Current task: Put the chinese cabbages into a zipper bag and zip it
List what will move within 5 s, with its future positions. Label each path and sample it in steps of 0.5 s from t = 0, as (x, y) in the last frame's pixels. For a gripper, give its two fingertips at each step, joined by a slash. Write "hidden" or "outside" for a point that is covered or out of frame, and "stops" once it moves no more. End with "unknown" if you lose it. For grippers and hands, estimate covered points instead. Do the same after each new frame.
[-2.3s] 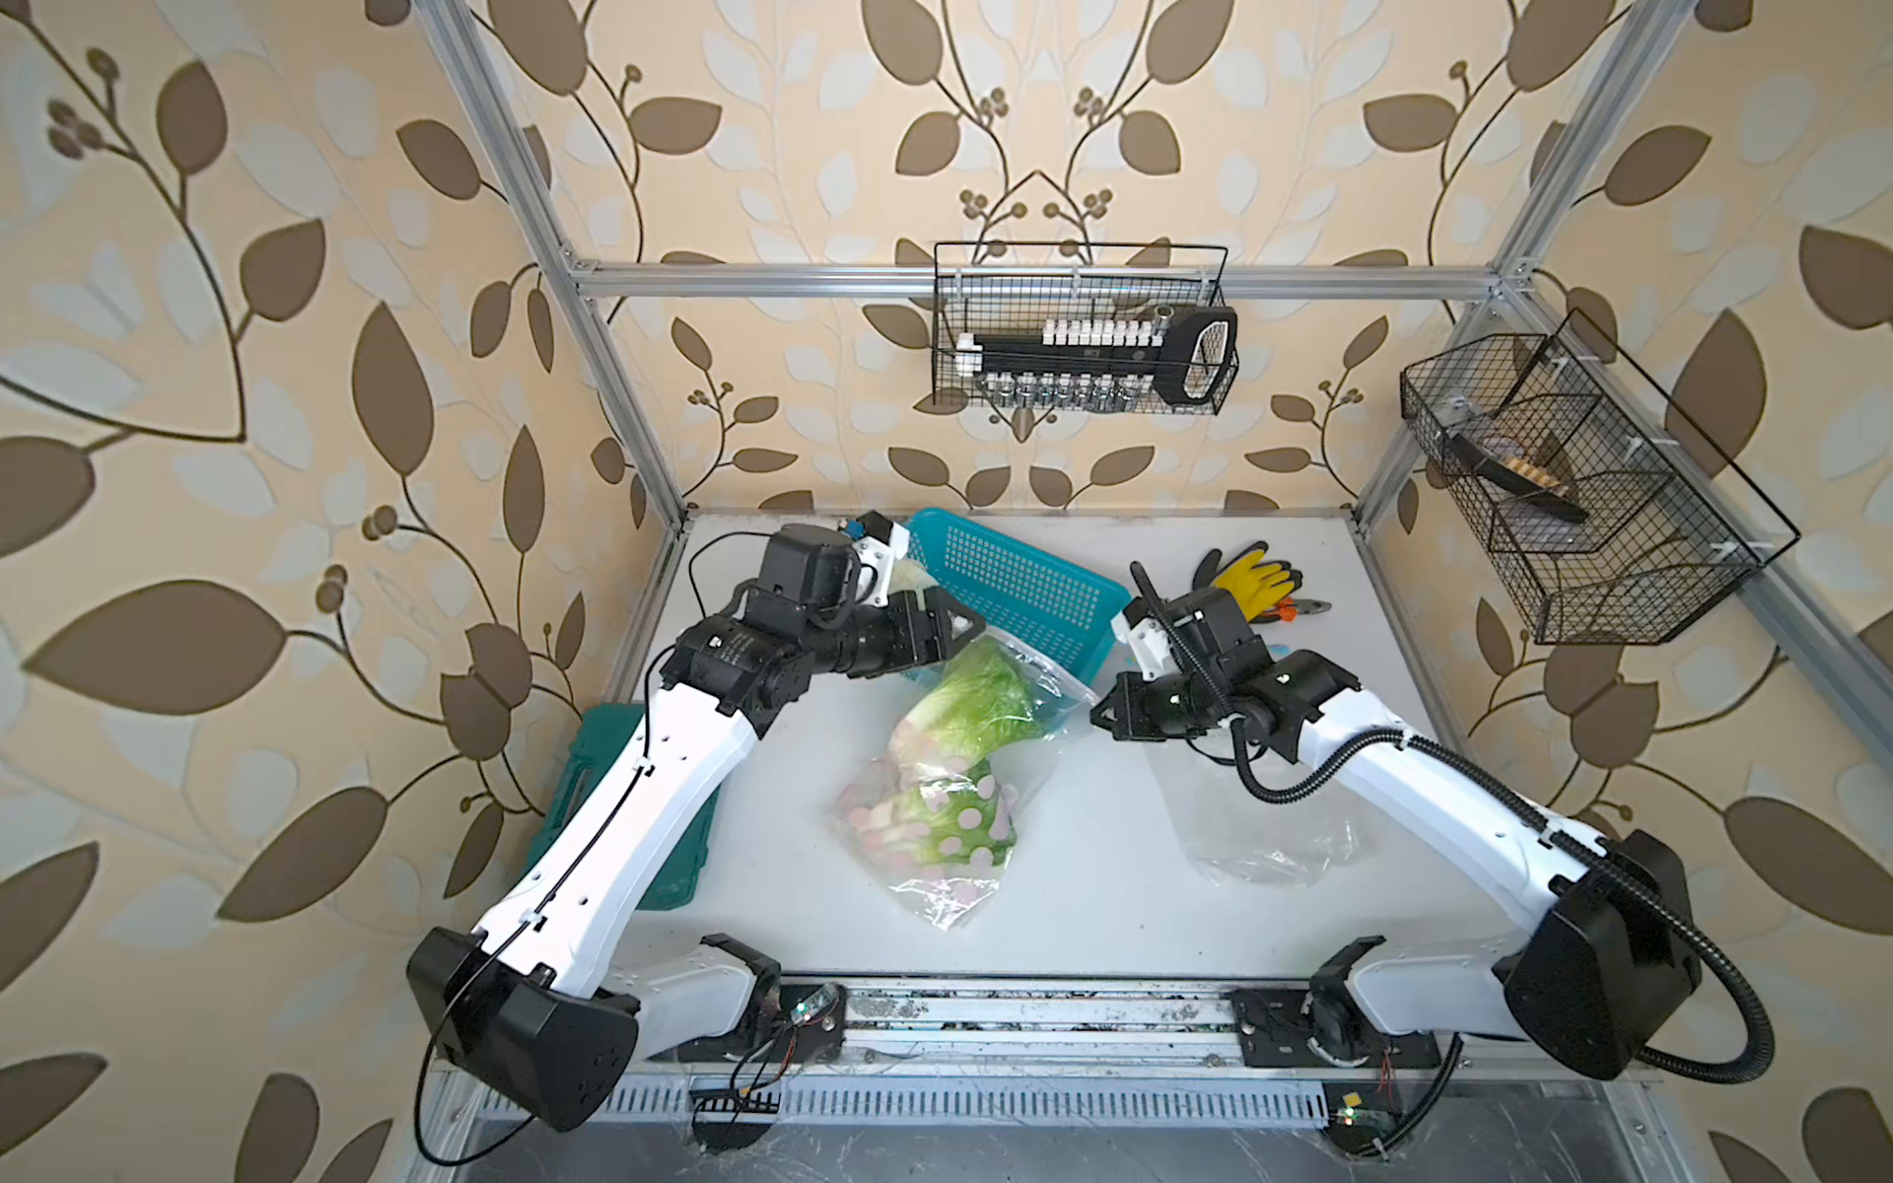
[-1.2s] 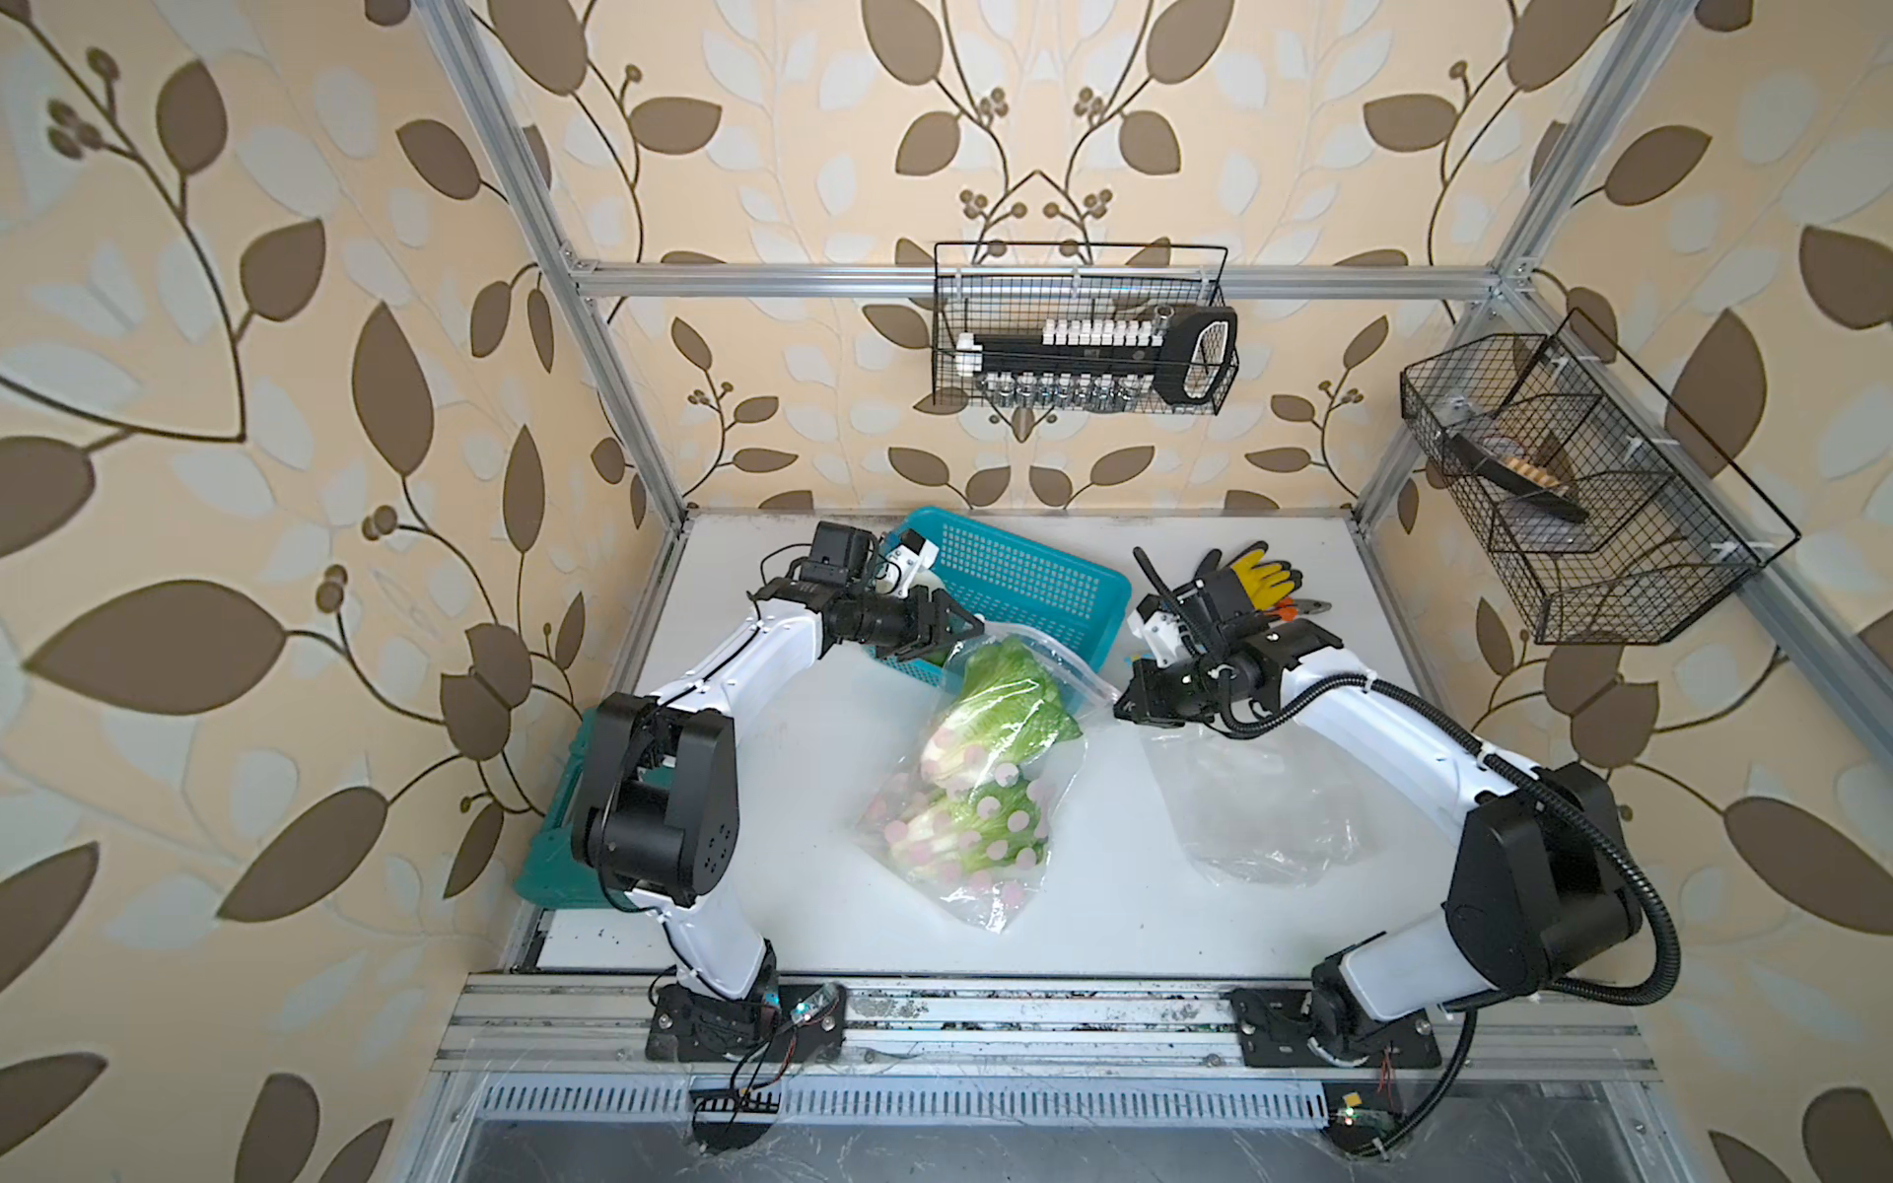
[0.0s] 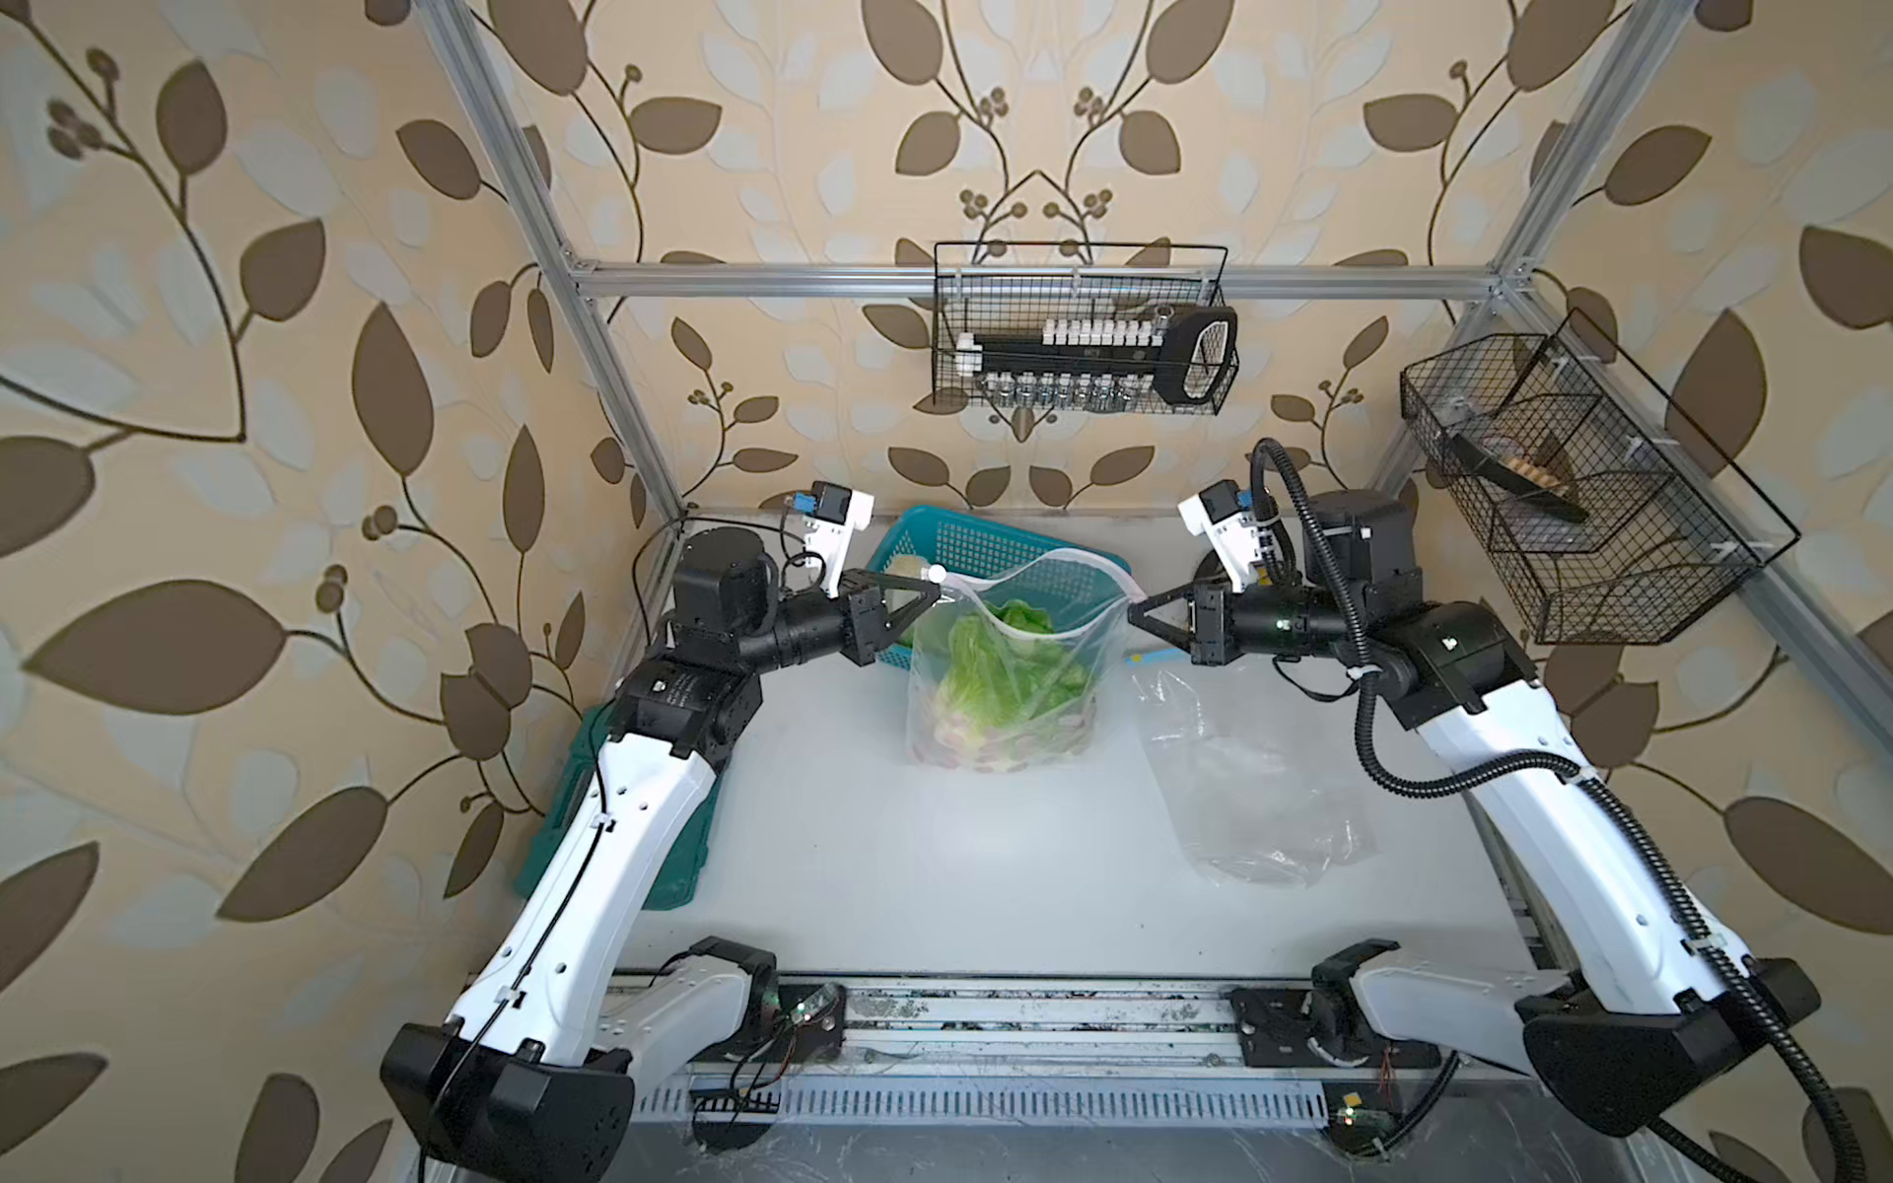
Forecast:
polka-dot zipper bag: (1014, 662) (1019, 698) (975, 699) (956, 698) (972, 709) (988, 720) (995, 707) (1001, 691) (1006, 688) (1001, 683) (975, 687)
chinese cabbage: (1012, 662) (1016, 703) (981, 702) (967, 700) (980, 709) (994, 717) (1003, 704) (1009, 689) (1009, 687) (1002, 682) (965, 692)
chinese cabbage: (1006, 710) (1016, 757) (957, 752) (931, 746) (949, 752) (967, 759) (978, 745) (986, 731) (993, 731) (994, 733) (967, 749)
robot's left gripper: (936, 588)/(937, 588) (936, 628)/(937, 628) (959, 611)/(960, 612) (988, 629)/(989, 630) (988, 638)/(989, 639) (990, 637)/(991, 638) (987, 610)/(988, 611) (955, 589)/(956, 590) (947, 592)/(949, 593) (920, 581)/(922, 581) (891, 587)/(893, 587)
robot's right gripper: (1130, 614)/(1131, 613) (1148, 636)/(1149, 636) (1156, 596)/(1190, 580) (1013, 608)/(1031, 586) (992, 636)/(997, 613) (985, 635)/(987, 627) (1017, 619)/(1018, 614) (1036, 618)/(1038, 614) (1061, 629)/(1063, 626) (1121, 626)/(1123, 624) (1120, 628)/(1146, 612)

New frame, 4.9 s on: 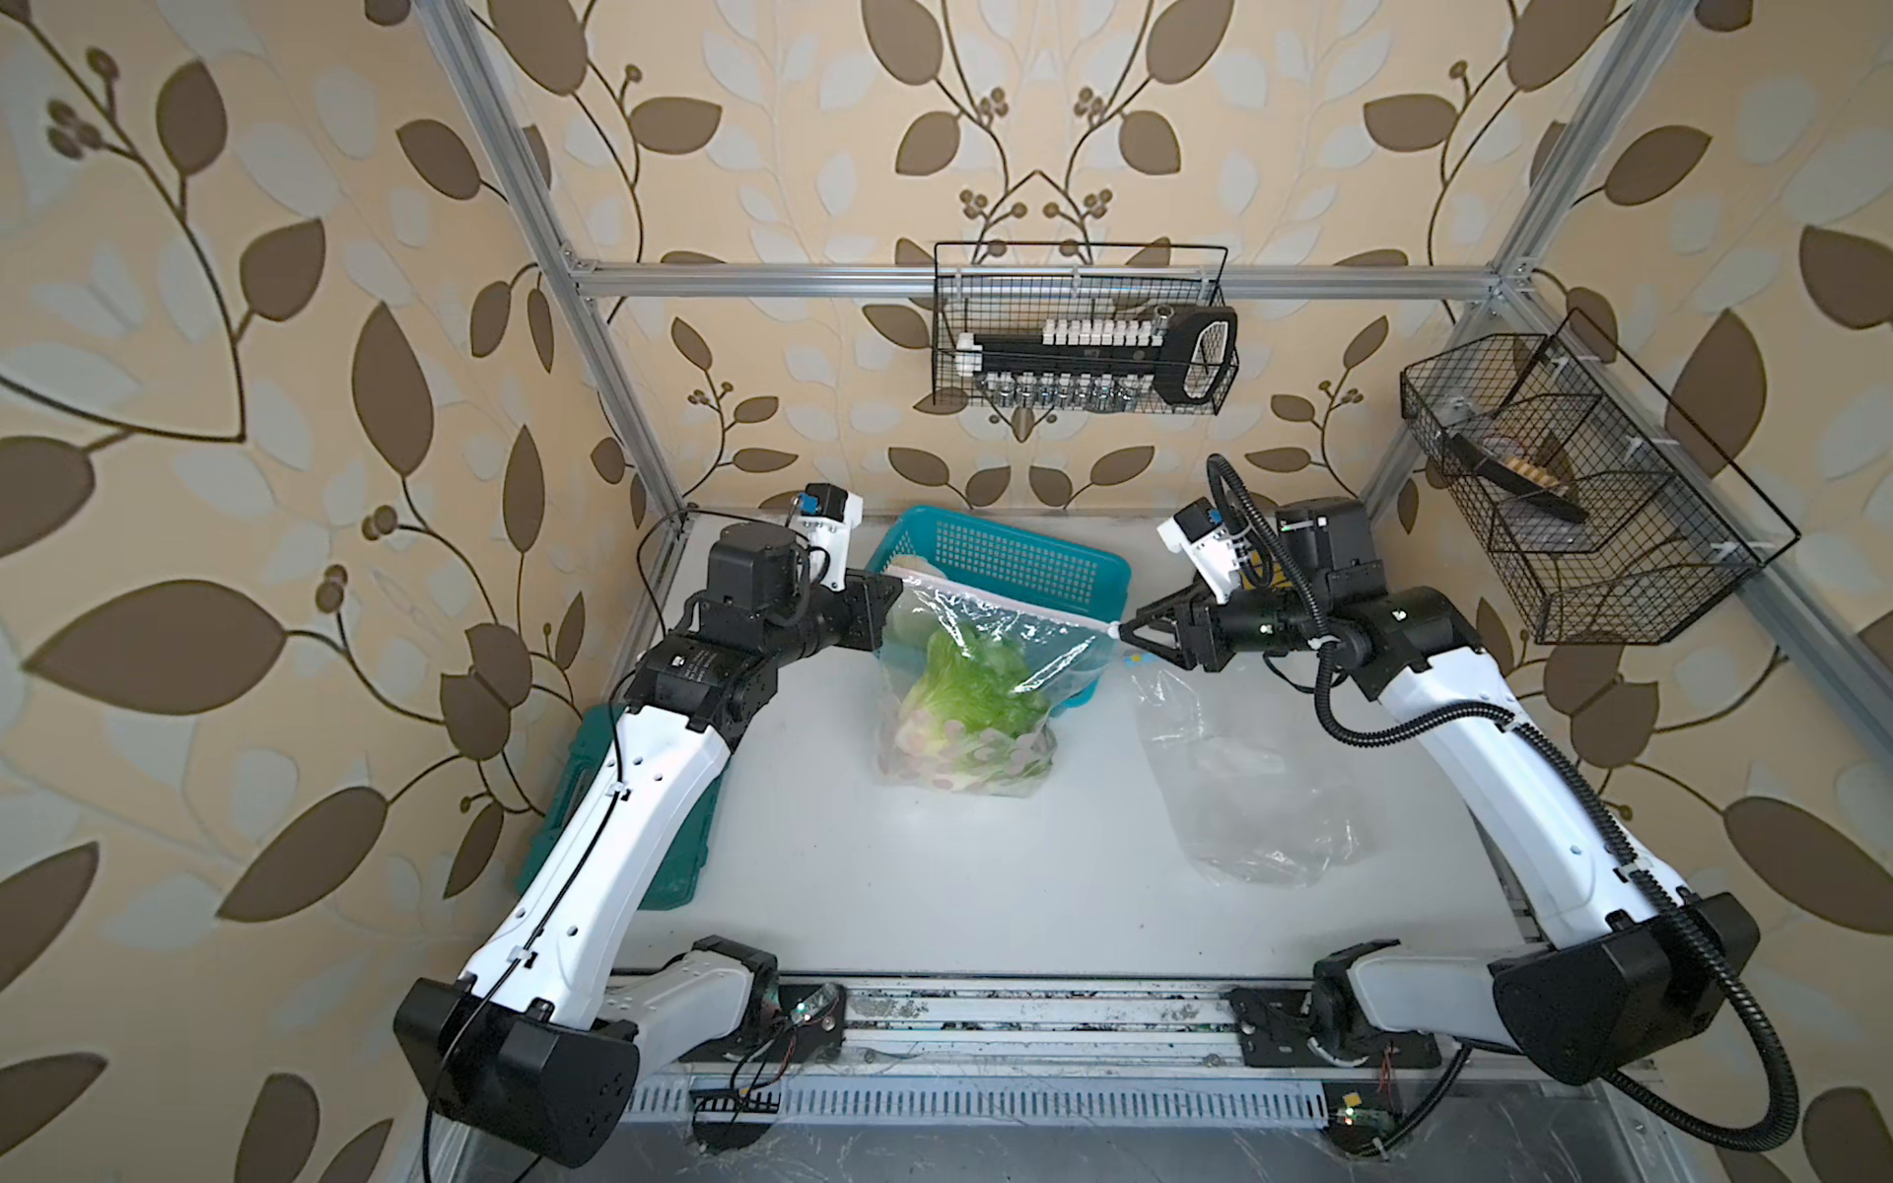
polka-dot zipper bag: (982, 683) (946, 702) (909, 721) (872, 739) (856, 737) (839, 735) (824, 735) (819, 741) stops
chinese cabbage: (973, 689) (933, 702) (892, 715) (852, 728) (837, 722) (822, 717) (810, 714) (806, 720) stops
chinese cabbage: (973, 745) (942, 762) (910, 779) (879, 796) (858, 793) (838, 791) (822, 789) stops
robot's left gripper: (896, 583)/(898, 584) (868, 593)/(870, 593) (859, 603)/(861, 603) (780, 621)/(783, 620) (756, 644)/(797, 624) (742, 618)/(797, 593) (778, 635)/(833, 615) (837, 640)/(893, 630) (851, 644)/(908, 636) (880, 648)/(935, 643) (908, 676)/(962, 674)
robot's right gripper: (1121, 632)/(1139, 618) (1064, 711)/(1105, 699) (994, 679)/(1004, 674) (930, 715)/(930, 715) (916, 691)/(951, 692) (943, 788)/(989, 780) (845, 786)/(887, 779) (990, 672)/(1031, 659) (1058, 658)/(1100, 660) (1144, 624)/(1207, 625) (1143, 675)/(1211, 666)

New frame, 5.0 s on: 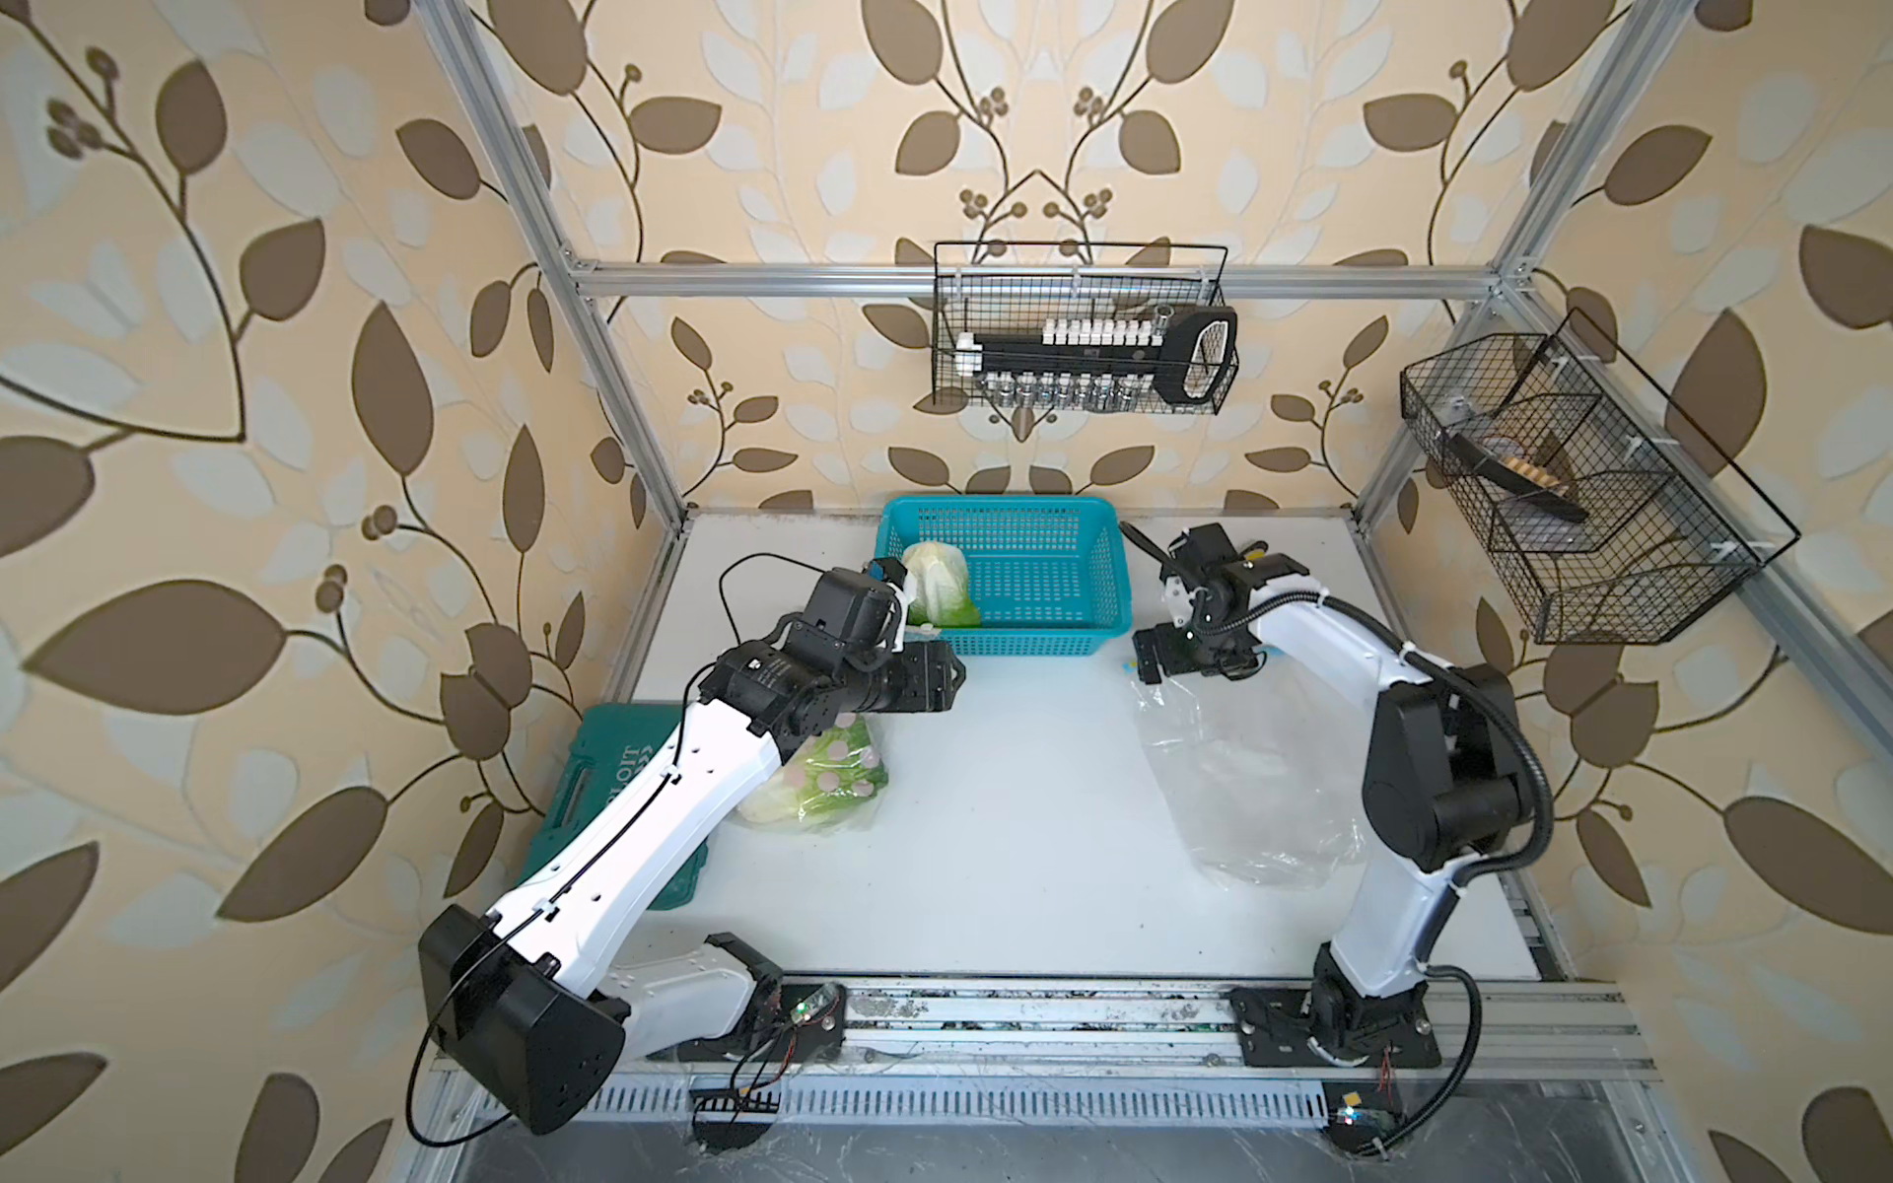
chinese cabbage: (938, 586) (938, 586) (938, 586) (938, 586) (938, 586) (938, 586) (938, 586) (938, 586) (938, 586) (1013, 588) (1112, 613)
clear bag with blue zipper: (1254, 769) (1248, 769) (1199, 744) (1120, 732) (1041, 739) (996, 732) (954, 700) (885, 687) (875, 694) (884, 693) (897, 694)
teal plastic basket: (1003, 574) (1003, 574) (1003, 574) (1003, 574) (1003, 574) (1003, 574) (1003, 574) (1003, 574) (1003, 574) (1003, 574) (1051, 600)
robot's left gripper: (908, 676)/(962, 674) (920, 680)/(974, 678) (898, 670)/(955, 668) (870, 628)/(927, 607) (898, 648)/(929, 631) (919, 641)/(921, 641) (897, 651)/(898, 651) (791, 620)/(793, 620) (807, 630)/(809, 630) (828, 637)/(829, 637) (841, 627)/(843, 627)
robot's right gripper: (1143, 675)/(1211, 666) (1126, 701)/(1197, 694) (1173, 664)/(1175, 664) (1035, 688)/(1036, 686) (977, 710)/(978, 708) (967, 727)/(988, 688) (1014, 655)/(1047, 627) (952, 586)/(1018, 576) (907, 580)/(970, 568) (1014, 569)/(1038, 567) (1115, 610)/(1136, 614)

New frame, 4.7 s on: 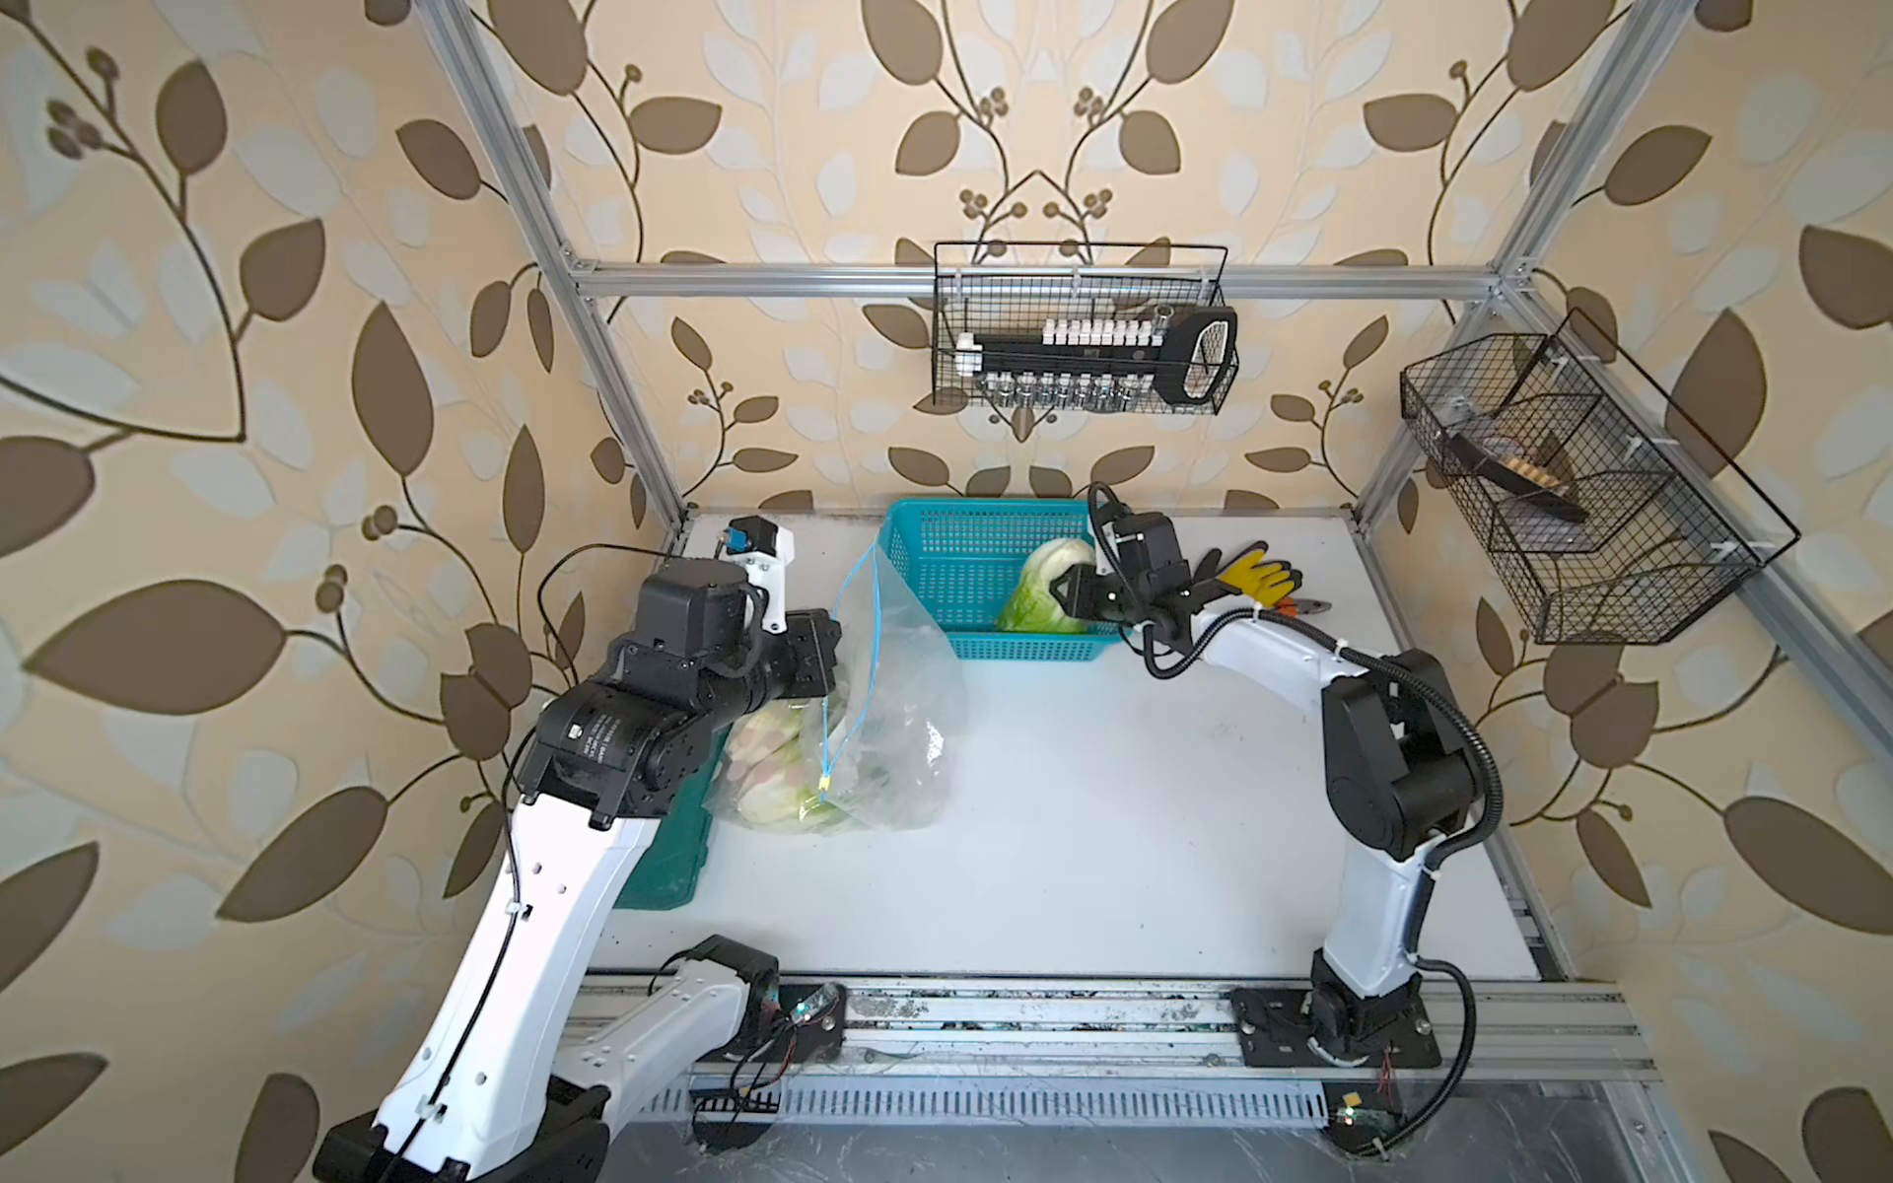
chinese cabbage: (1050, 589) (1154, 630) (1120, 630) (1074, 637) (1048, 638) (1109, 608) (1200, 601) (1161, 681) (1136, 717) (1131, 744) (1126, 760)
clear bag with blue zipper: (890, 692) (902, 695) (906, 700) (907, 706) (922, 713) (977, 733) (1019, 752) (996, 739) stops
teal plastic basket: (1003, 574) (1083, 618) stops
robot's left gripper: (837, 631)/(839, 630) (844, 629)/(846, 629) (847, 628)/(849, 628) (856, 629)/(858, 629) (925, 649)/(927, 649) (1045, 678)/(1047, 678) (1121, 758)/(1123, 758) (1084, 701)/(1085, 701) (1058, 707)/(1059, 707) (1061, 674)/(1063, 674) (1140, 728)/(1141, 728)
robot's right gripper: (1054, 587)/(1074, 589) (1149, 620)/(1175, 621) (1047, 642)/(1095, 611) (1094, 608)/(1153, 603) (1047, 647)/(1089, 669) (1083, 614)/(1088, 618) (1219, 584)/(1224, 587) (1161, 715)/(1163, 716) (1137, 738)/(1138, 738) (1138, 767)/(1139, 767) (1138, 768)/(1139, 769)

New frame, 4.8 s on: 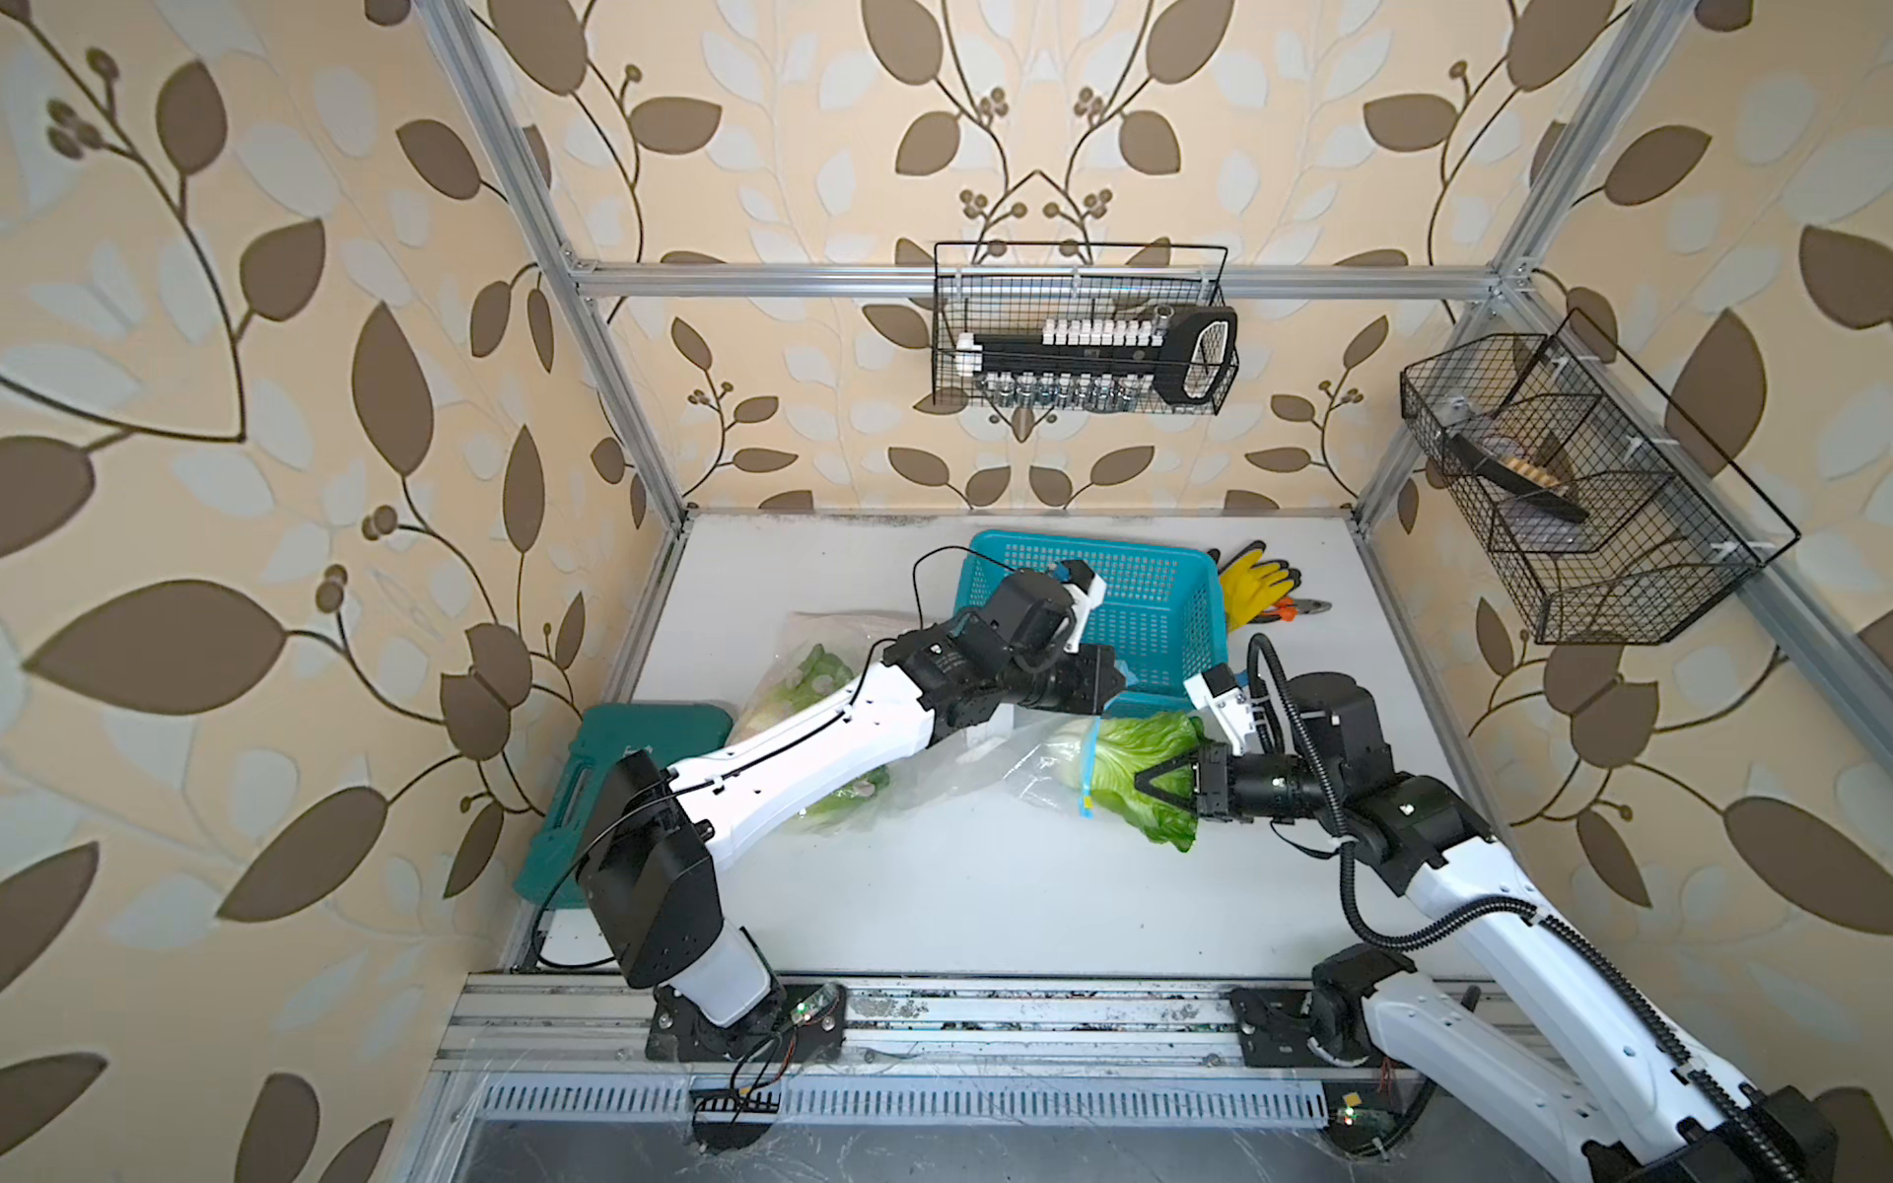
chinese cabbage: (1124, 772) (1130, 742) (1127, 719) (1139, 716) (1127, 695) (1098, 706) (1097, 721) (1102, 731) (1080, 720) (1077, 710) (1090, 689)
clear bag with blue zipper: (1006, 742) (1002, 737) (1009, 733) (1012, 739) (1021, 701) (1003, 725) (995, 733) (996, 731) (1010, 720) (1039, 704) (1055, 667)
robot's right gripper: (1137, 782)/(1138, 783) (1135, 742)/(1135, 743) (1136, 718)/(1135, 719) (1143, 715)/(1143, 716) (1134, 695)/(1134, 696) (1131, 700)/(1131, 701) (1090, 718)/(1091, 719) (1122, 745)/(1124, 745) (1088, 720)/(1088, 720) (1095, 693)/(1095, 694) (1088, 674)/(1089, 675)

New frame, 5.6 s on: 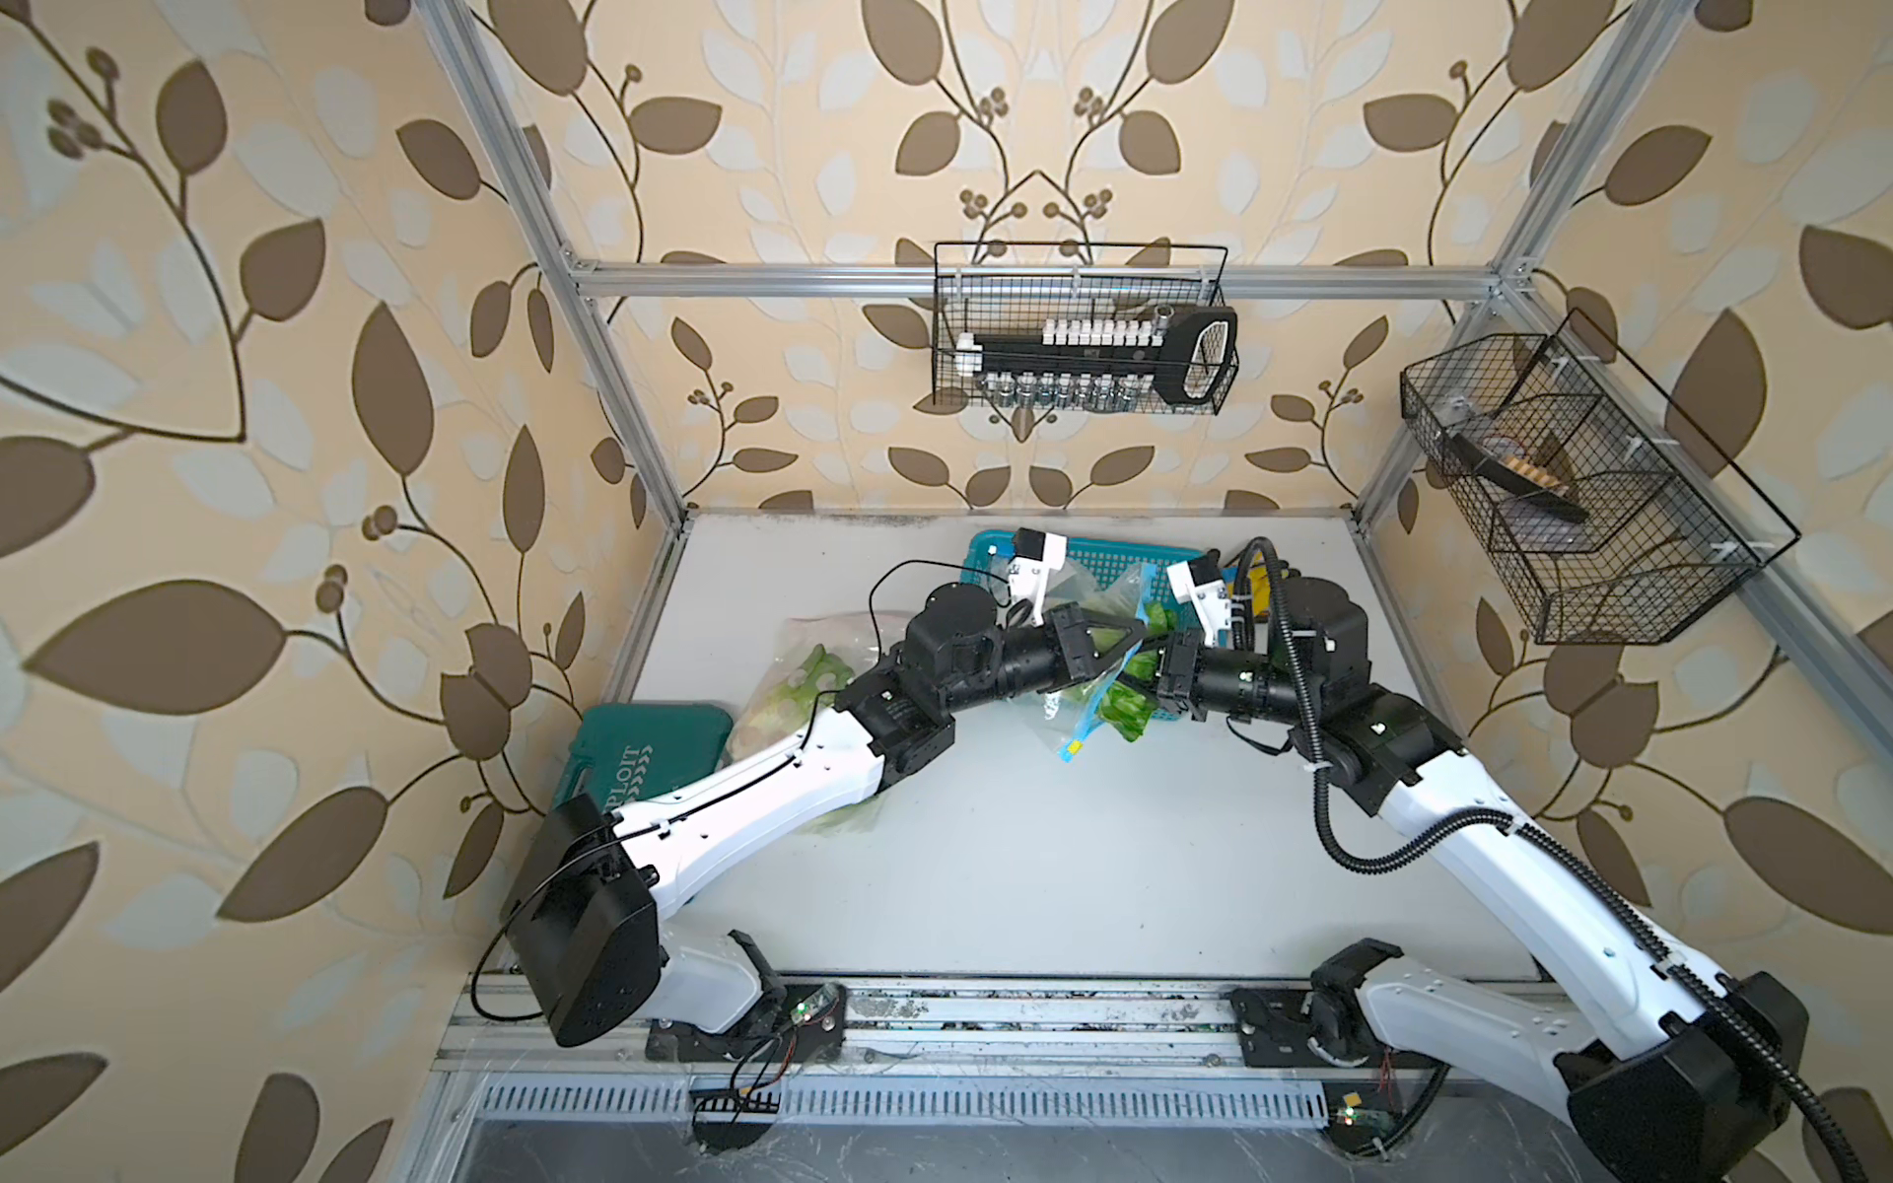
chinese cabbage: (1103, 665) (1099, 690) (1090, 699) (1088, 701) (1092, 701) (1097, 685) (1103, 651) (1092, 652) (1058, 673) (1064, 730) (1081, 739)
clear bag with blue zipper: (1059, 662) (1053, 678) (1053, 685) (1053, 686) (1053, 686) (1053, 676) (1054, 657) (1049, 666) (1028, 693) (1054, 695) (1070, 701)
robot's left gripper: (1143, 630)/(1144, 629) (1123, 616)/(1124, 615) (1122, 623)/(1122, 622) (1129, 625)/(1130, 624) (1131, 624)/(1132, 623) (1132, 614)/(1133, 613) (1085, 569)/(1086, 568) (1076, 554)/(1076, 554) (1037, 588)/(1038, 587) (1006, 604)/(1007, 603) (965, 590)/(1004, 580)
robot's right gripper: (1096, 660)/(1097, 662) (1095, 659)/(1122, 670) (1133, 681)/(1171, 690) (1089, 749)/(1112, 761) (1096, 748)/(1110, 759) (1109, 716)/(1113, 717) (1096, 668)/(1099, 666) (1084, 608)/(1087, 605) (1061, 634)/(1064, 632) (1095, 637)/(1098, 636) (1129, 630)/(1133, 629)

